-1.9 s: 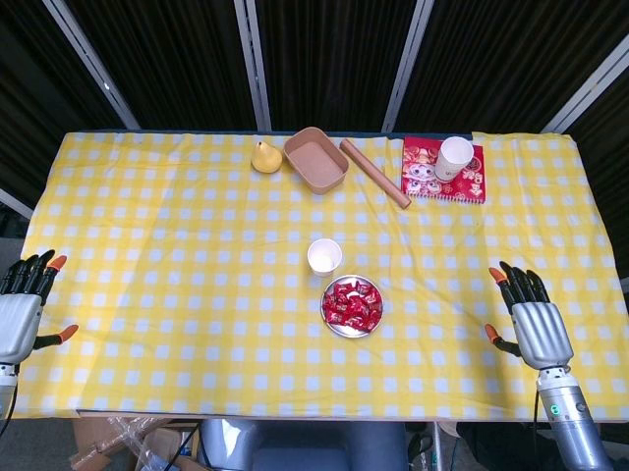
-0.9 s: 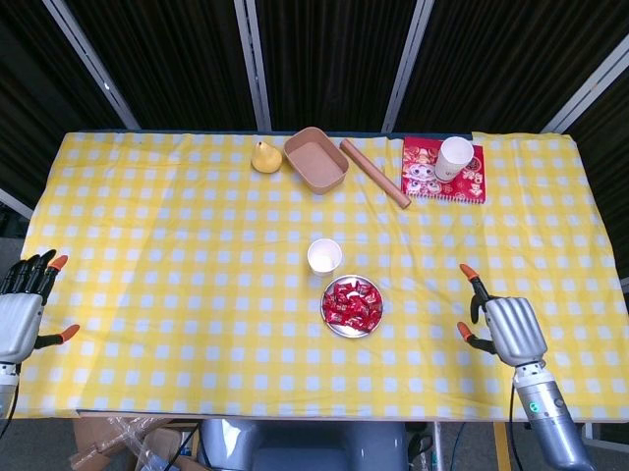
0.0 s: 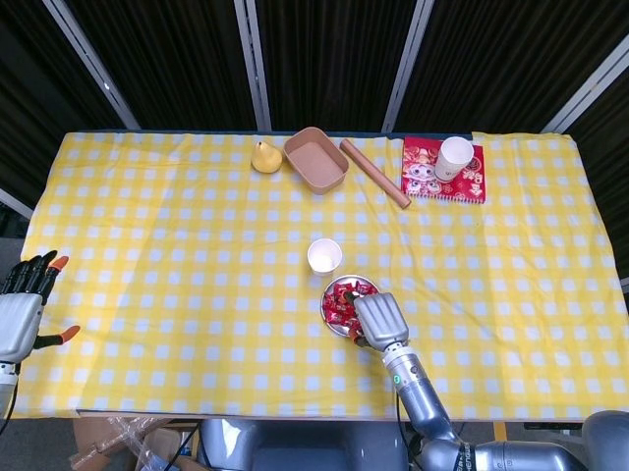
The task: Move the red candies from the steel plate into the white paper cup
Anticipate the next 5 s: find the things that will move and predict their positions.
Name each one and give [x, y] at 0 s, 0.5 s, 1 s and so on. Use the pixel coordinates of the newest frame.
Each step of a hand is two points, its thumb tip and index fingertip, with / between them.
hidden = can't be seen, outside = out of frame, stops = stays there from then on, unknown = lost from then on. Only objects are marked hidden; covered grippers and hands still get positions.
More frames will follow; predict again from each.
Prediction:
red wrapped candy: hidden [362, 308] [361, 308] [360, 308] [360, 308] [363, 307] [364, 306] [352, 297] [341, 285] [323, 263] hidden
right robot hand: [352, 330]/[347, 299] [353, 323]/[351, 292] [352, 319]/[353, 294] [352, 316]/[354, 297] [355, 318]/[356, 296] [361, 316]/[362, 296] [365, 313]/[367, 298] [353, 301]/[354, 292] [342, 290]/[341, 281] [324, 268]/[322, 257] [316, 261]/[311, 242]

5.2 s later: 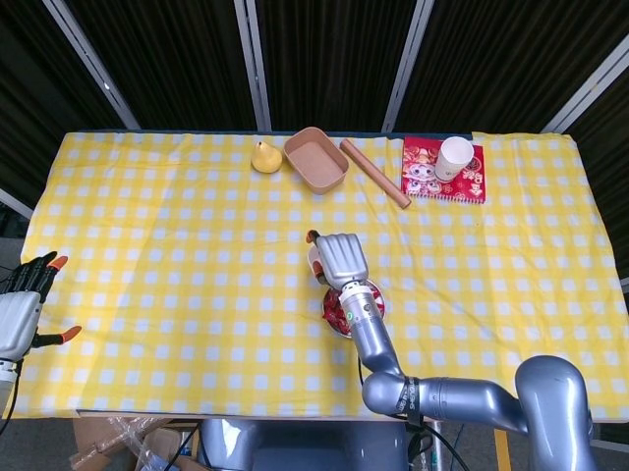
red wrapped candy: [341, 313] hidden [341, 313] [341, 313] [341, 313] [338, 308] [334, 294] [325, 275] [322, 266] [323, 263] [327, 259]
right robot hand: [316, 263]/[309, 238] [329, 302]/[318, 272] [341, 324]/[334, 299] [348, 325]/[341, 303] [343, 320]/[340, 306] [336, 312]/[335, 303] [332, 298]/[331, 287] [323, 281]/[320, 267] [320, 274]/[317, 257] [321, 276]/[315, 254] [344, 296]/[338, 269]

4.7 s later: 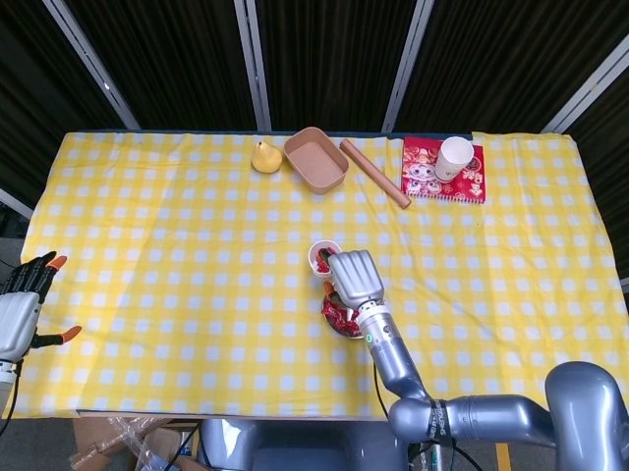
red wrapped candy: hidden [359, 300] [359, 300] [358, 300] [355, 301] [352, 303] [348, 305] [345, 305] [341, 288] [331, 262] [322, 262]
right robot hand: [326, 284]/[319, 258] [356, 305]/[351, 277] [369, 310]/[365, 281] [367, 310]/[363, 286] [361, 312]/[359, 291] [355, 313]/[354, 293] [349, 316]/[348, 297] [346, 315]/[346, 297] [342, 297]/[340, 280] [333, 272]/[330, 254] [328, 261]/[323, 244]

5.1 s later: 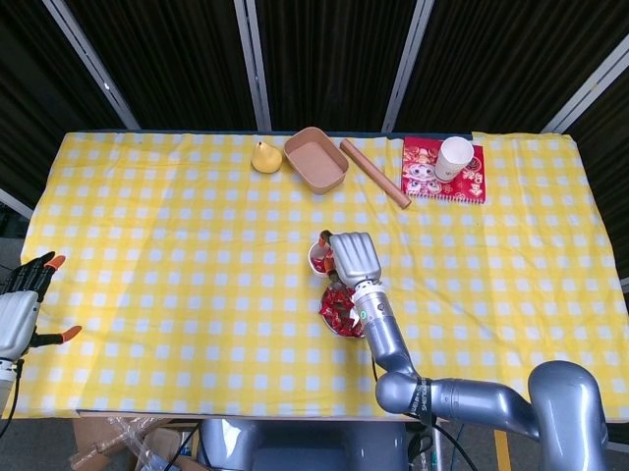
red wrapped candy: [330, 299] [330, 299] [330, 299] [330, 299] [331, 303] [338, 308] [339, 308] [341, 305] [343, 302] [341, 286] [330, 269]
right robot hand: [327, 260]/[321, 242] [336, 292]/[330, 269] [343, 321]/[338, 296] [349, 332]/[341, 306] [341, 329]/[333, 300] [341, 325]/[337, 298] [340, 318]/[337, 302] [342, 313]/[340, 300] [343, 310]/[340, 297] [336, 292]/[334, 280] [326, 275]/[324, 262]

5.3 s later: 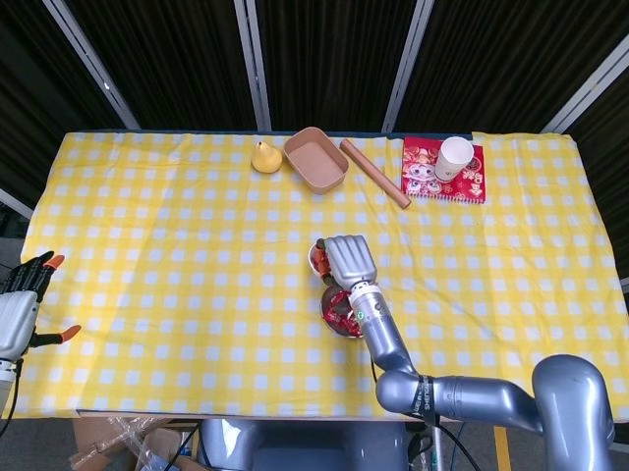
red wrapped candy: [334, 318] [334, 318] [334, 318] [334, 318] [334, 318] [334, 317] [334, 316] [333, 316] [334, 319] [339, 307] [340, 287]
right robot hand: [320, 264]/[318, 251] [321, 269]/[314, 244] [334, 287]/[327, 261] [357, 314]/[350, 286] [352, 318]/[347, 288] [351, 317]/[345, 291] [348, 318]/[343, 296] [343, 320]/[337, 299] [340, 324]/[337, 308] [345, 315]/[342, 299] [347, 295]/[345, 278]

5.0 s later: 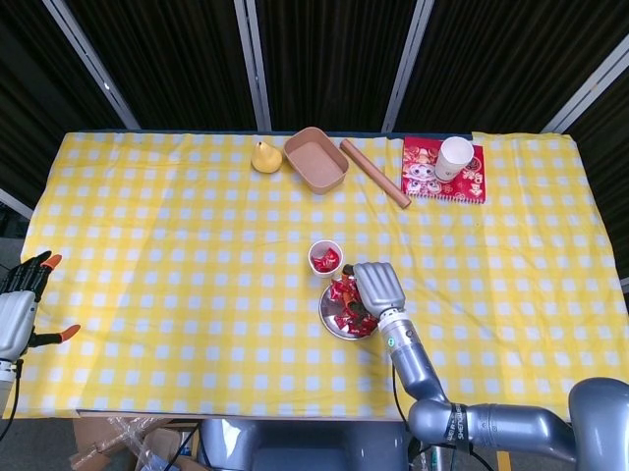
red wrapped candy: [340, 287] [330, 259] [321, 255] stops
right robot hand: [347, 295]/[345, 278] [336, 268]/[334, 250] [327, 265]/[324, 245] [327, 261]/[325, 245] [330, 264]/[325, 244] [339, 280]/[333, 253] [361, 317]/[354, 287] [365, 327]/[360, 296] stops

